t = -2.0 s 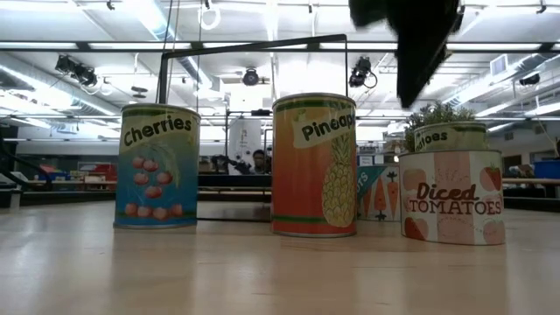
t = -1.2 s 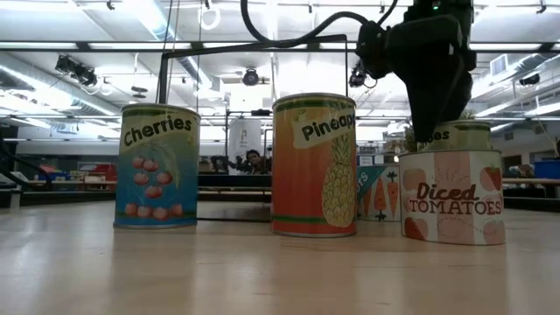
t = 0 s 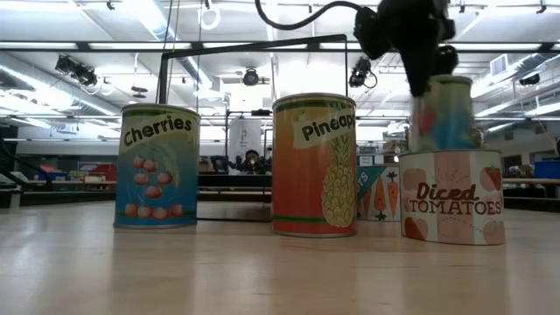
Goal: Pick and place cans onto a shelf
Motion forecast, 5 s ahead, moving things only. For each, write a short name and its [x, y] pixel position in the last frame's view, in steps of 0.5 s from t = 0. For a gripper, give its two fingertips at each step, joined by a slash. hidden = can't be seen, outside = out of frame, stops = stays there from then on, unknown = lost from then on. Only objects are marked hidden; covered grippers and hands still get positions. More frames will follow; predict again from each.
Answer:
robot's right gripper: [416, 96]/[430, 109] [354, 77]/[380, 93] [302, 100]/[330, 115] [309, 121]/[338, 133] [303, 114]/[332, 126] [351, 83]/[370, 93] [358, 134]/[380, 135] [331, 138]/[357, 139] [313, 106]/[331, 110] [287, 98]/[300, 104] [296, 122]/[306, 120]

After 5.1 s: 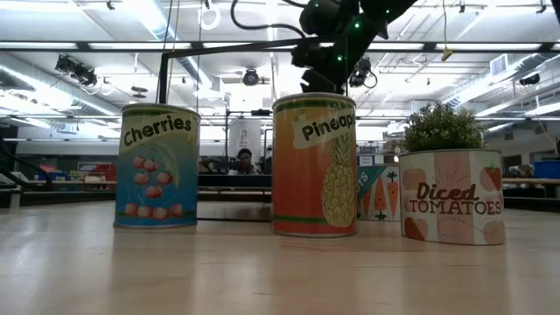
robot's right gripper: [297, 124]/[307, 122] [309, 132]/[319, 125] [313, 133]/[320, 130] [317, 135]/[329, 132] [310, 90]/[320, 98] [345, 62]/[343, 81] [404, 14]/[388, 56] [464, 60]/[424, 108] [489, 134]/[415, 158] [485, 161]/[399, 166] [475, 189]/[414, 188]

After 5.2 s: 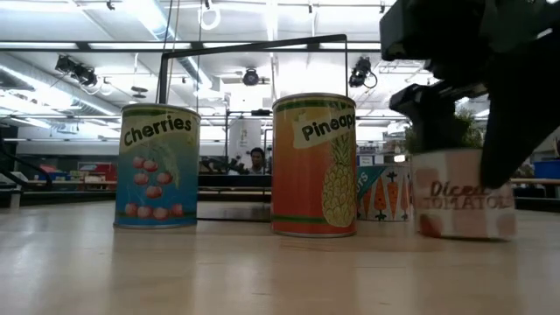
pink diced tomatoes can: [463, 194] [417, 104] [326, 81] [270, 128] [273, 161] [273, 162] [281, 166] stops
robot's right gripper: [485, 184]/[429, 184] [419, 96]/[401, 109] [322, 78]/[321, 91] [264, 122]/[266, 128] [268, 151]/[270, 152] [266, 148]/[268, 146] [263, 126]/[273, 120] [281, 92]/[294, 96] [253, 18]/[266, 45] outside outside

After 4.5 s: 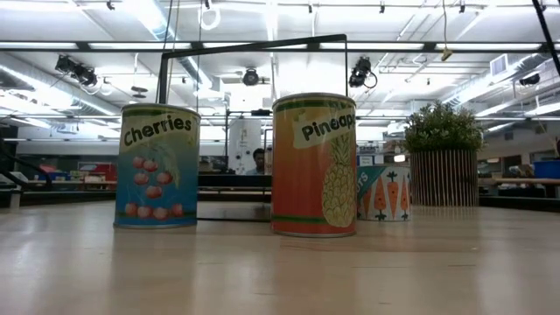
robot's right gripper: outside outside outside/[421, 28] [551, 35]/[517, 79] outside [508, 91]/[518, 130] [435, 118]/[446, 143] [431, 51]/[428, 93] outside/[389, 38] outside/[300, 23] outside/[290, 9]

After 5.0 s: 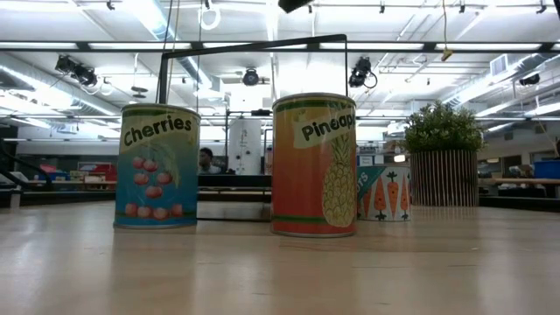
orange pineapple can: [314, 165] [314, 165] [314, 165] [314, 165] [314, 165] [329, 165] [401, 166] [466, 167] [518, 168] stops
robot's right gripper: outside/[290, 9] [344, 40]/[270, 58] [313, 85]/[268, 81] [383, 87]/[315, 77] [359, 124]/[305, 91] [378, 147]/[312, 114] [539, 141]/[413, 115] outside/[490, 82] [463, 29]/[461, 64] [456, 112]/[474, 129] [504, 130]/[519, 148]

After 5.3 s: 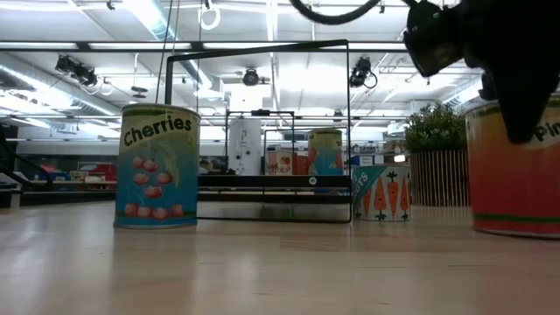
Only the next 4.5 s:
orange pineapple can: [525, 166] [461, 98] [352, 114] [323, 142] [323, 153] stops
robot's left gripper: outside outside outside outside outside outside [59, 21]/outside [77, 116]/[38, 100] [11, 185]/outside [118, 164]/[122, 153]
robot's right gripper: [518, 142]/[522, 154] [464, 81]/[461, 101] [334, 92]/[342, 100] [321, 136]/[326, 138] [326, 132]/[328, 127] [324, 70]/[335, 79] [329, 23]/[341, 43] outside/[352, 21] outside/[378, 7] outside/[378, 5]

